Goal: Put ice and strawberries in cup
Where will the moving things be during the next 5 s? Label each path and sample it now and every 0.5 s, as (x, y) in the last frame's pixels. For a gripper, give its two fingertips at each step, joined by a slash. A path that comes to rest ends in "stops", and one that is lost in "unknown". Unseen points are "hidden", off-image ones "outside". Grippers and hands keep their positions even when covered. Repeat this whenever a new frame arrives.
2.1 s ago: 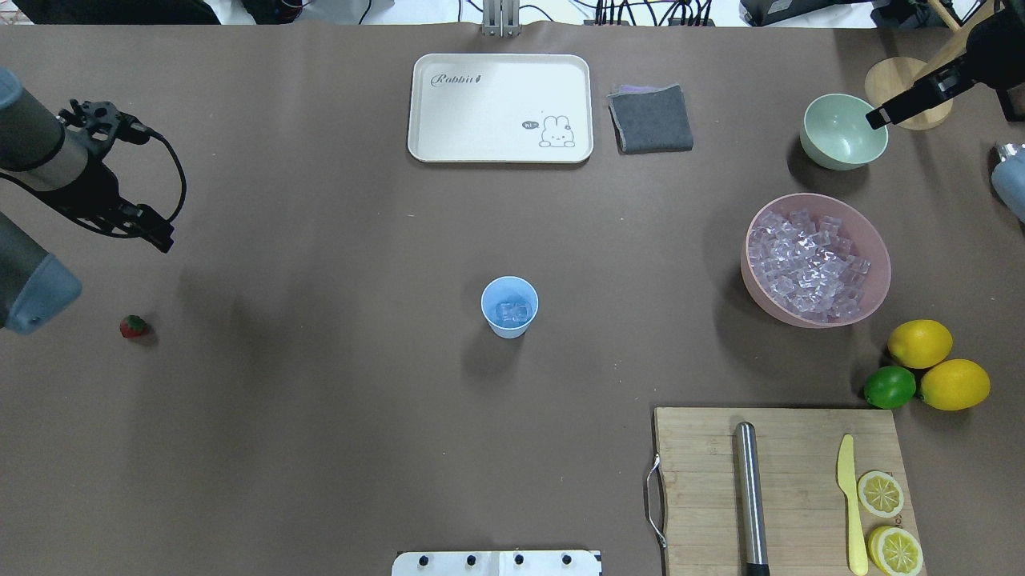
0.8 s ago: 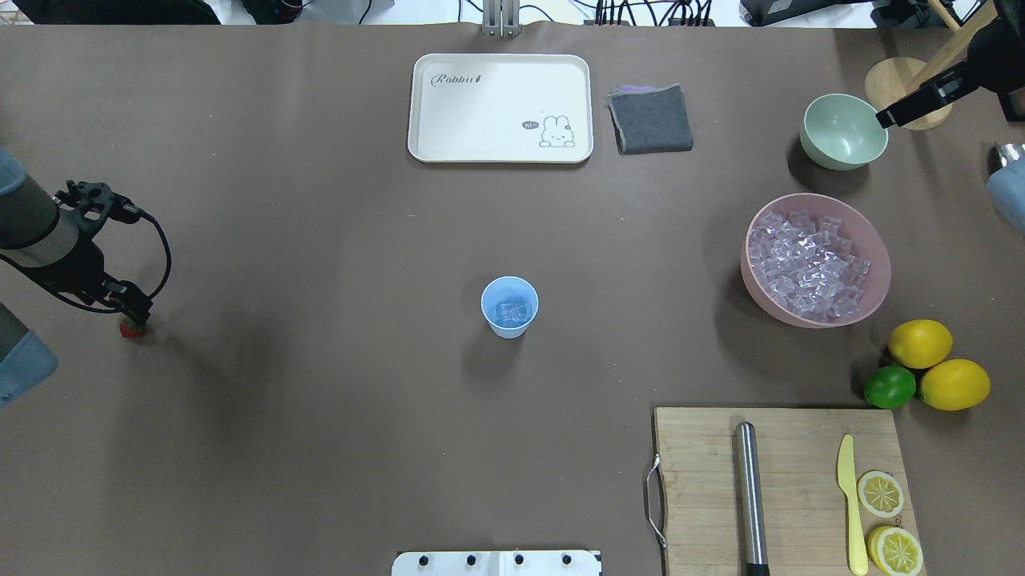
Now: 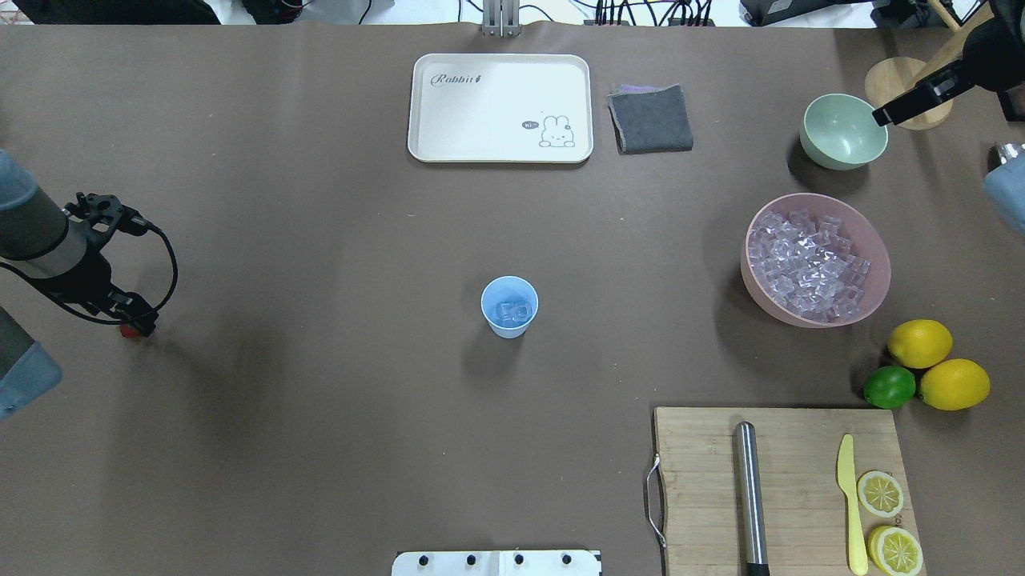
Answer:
red strawberry: (135, 328) (135, 328) (132, 328) (128, 328) (150, 283) (173, 236) (232, 211) (307, 199) (392, 232) (463, 263) (499, 289)
robot's left gripper: (110, 327)/(157, 346) (125, 334)/(156, 348) (139, 330)/(163, 341) (135, 334)/(151, 341) (130, 303)/(148, 308) (175, 247)/(192, 253) (247, 206)/(264, 212) (335, 214)/(351, 220) (401, 239)/(417, 246) (473, 270)/(488, 278) (506, 289)/(522, 297)

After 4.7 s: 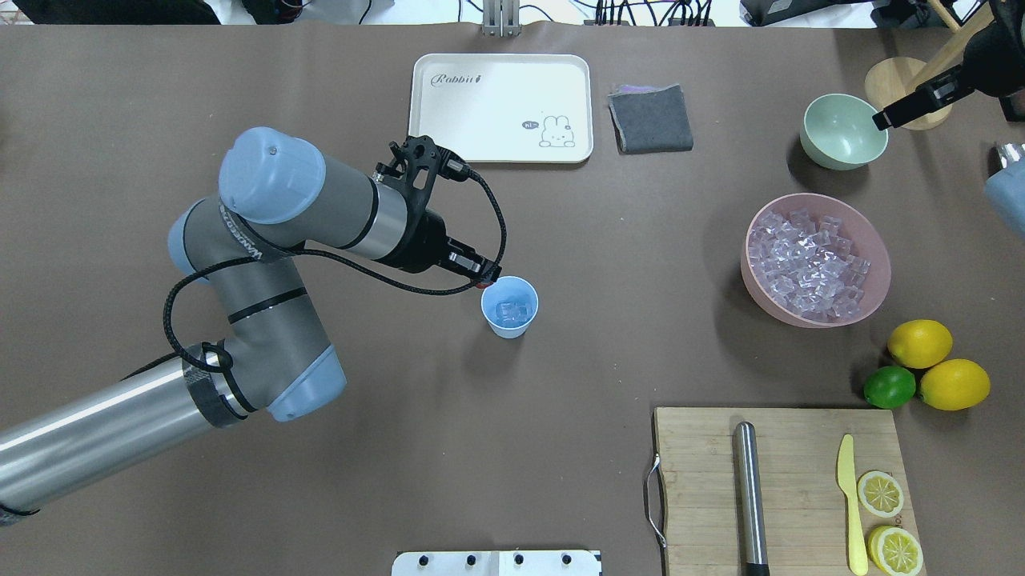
red strawberry: (485, 277) (507, 298) (506, 307) stops
robot's left gripper: (495, 282)/(511, 290) (509, 292)/(524, 300) (506, 292)/(528, 305) (490, 282)/(535, 308) (444, 219)/(489, 238) (324, 139)/(365, 152) (189, 87)/(232, 96) (73, 59)/(122, 66) (2, 61)/(60, 66) outside outside
robot's right gripper: (879, 123)/(931, 94) (881, 125)/(933, 97) (884, 128)/(936, 100) (888, 128)/(941, 100) (910, 131)/(963, 106) (935, 136)/(989, 116) (964, 152)/(1021, 136) (1008, 173)/outside (1018, 179)/outside (1010, 168)/outside (1009, 164)/outside

